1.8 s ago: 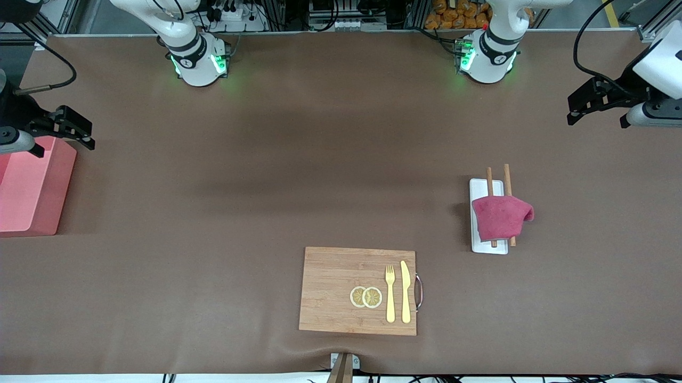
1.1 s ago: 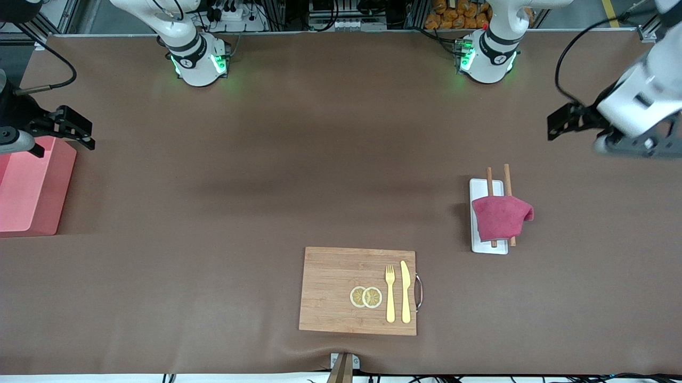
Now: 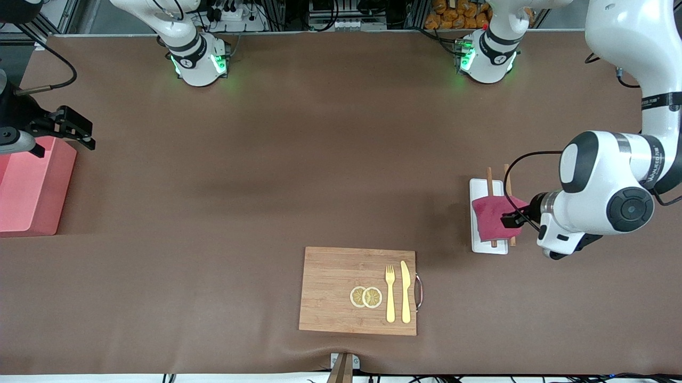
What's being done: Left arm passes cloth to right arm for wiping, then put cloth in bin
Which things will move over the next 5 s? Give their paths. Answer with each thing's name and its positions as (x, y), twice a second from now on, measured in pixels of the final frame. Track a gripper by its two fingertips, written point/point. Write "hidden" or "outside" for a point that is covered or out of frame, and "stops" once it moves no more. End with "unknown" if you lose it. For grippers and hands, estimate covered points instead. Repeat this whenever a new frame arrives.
pink cloth: (501, 216) (501, 216) (501, 216) (501, 216) (501, 216) (487, 221) (472, 225) (432, 216) (342, 178) (277, 165) (259, 164)
robot's left gripper: (506, 217)/(536, 201) (500, 231)/(519, 205) (494, 238)/(503, 209) (498, 243)/(503, 213) (499, 244)/(503, 214) (502, 235)/(503, 226) (495, 230)/(495, 229) (433, 199)/(433, 198) (332, 161)/(333, 160) (269, 151)/(269, 150) (248, 146)/(249, 145)
robot's right gripper: (46, 153)/(92, 146) (46, 153)/(92, 146) (46, 153)/(92, 146) (46, 153)/(92, 146) (44, 153)/(90, 146) (43, 153)/(90, 146) (41, 156)/(87, 150) (66, 179)/(107, 173) (115, 149)/(142, 167) (163, 137)/(177, 169) (221, 137)/(230, 174)

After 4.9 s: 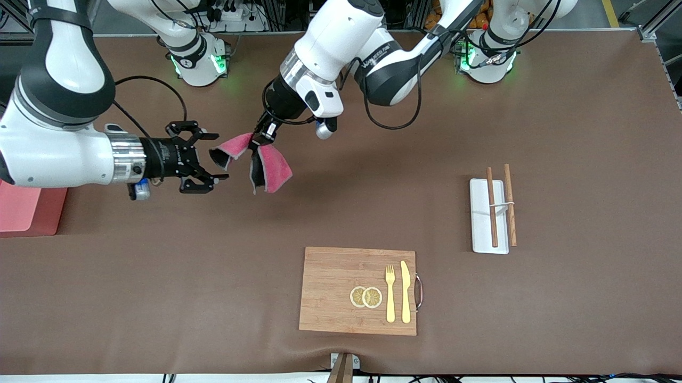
pink cloth: (259, 164) (261, 164) (265, 166) (241, 170) (253, 179) (258, 189) (201, 191) (135, 196) (93, 200) (133, 195) (189, 192)
robot's left gripper: (249, 147)/(249, 145) (248, 146)/(248, 145) (251, 150)/(251, 149) (266, 171)/(267, 162) (372, 231)/(373, 198) (462, 237)/(471, 202) (525, 177)/(551, 151) (554, 150)/(592, 138) (548, 139)/(591, 141) (544, 133)/(591, 138) (550, 124)/(598, 129)
robot's right gripper: (218, 137)/(227, 174) (240, 141)/(248, 171) (259, 151)/(260, 153) (234, 151)/(234, 152) (246, 147)/(247, 148) (254, 176)/(255, 177) (194, 192)/(195, 192) (105, 205)/(106, 206) (71, 215)/(73, 215) (128, 214)/(129, 214) (203, 208)/(204, 209)

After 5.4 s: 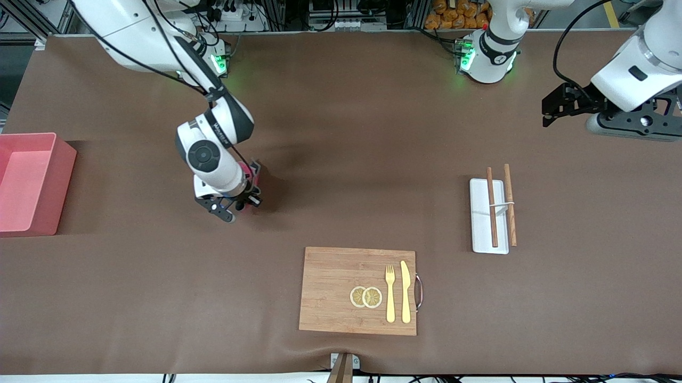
pink cloth: (245, 184) (235, 194) (150, 180) (63, 166) (12, 165) (21, 183) (22, 185) (21, 190) stops
robot's left gripper: (546, 124)/(594, 129) (544, 126)/(590, 131) (538, 124)/(585, 130) (538, 123)/(585, 129) (537, 123)/(584, 129) (540, 123)/(587, 129) (543, 124)/(590, 130) (563, 126)/(610, 127) (573, 124)/(620, 125) (583, 113)/(630, 112) (581, 123)/(629, 124)
robot's right gripper: (247, 201)/(248, 201) (219, 207)/(220, 208) (131, 213)/(132, 213) (12, 184)/(14, 184) outside (19, 195)/(20, 194) (15, 199)/(31, 193) outside/(10, 191) (1, 195)/(31, 187) (59, 191)/(89, 191) (80, 170)/(114, 174)

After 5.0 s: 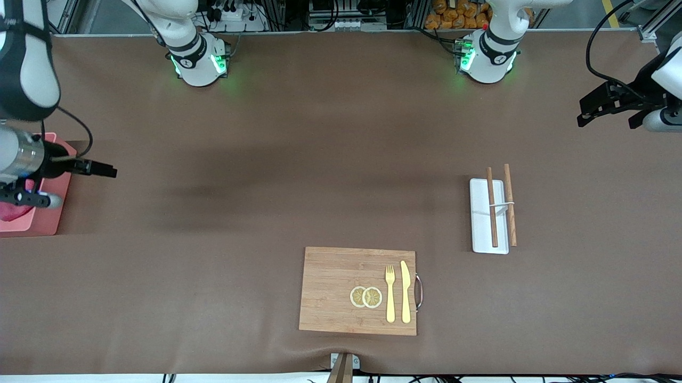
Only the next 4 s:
robot's right gripper: (80, 169)/(114, 174) (93, 143)/(129, 151) (119, 147)/(155, 155) (85, 158)/(123, 165) (93, 161)/(131, 167) (35, 176)/(75, 180) (5, 173)/(47, 177) (18, 172)/(61, 175) (36, 171)/(78, 174)

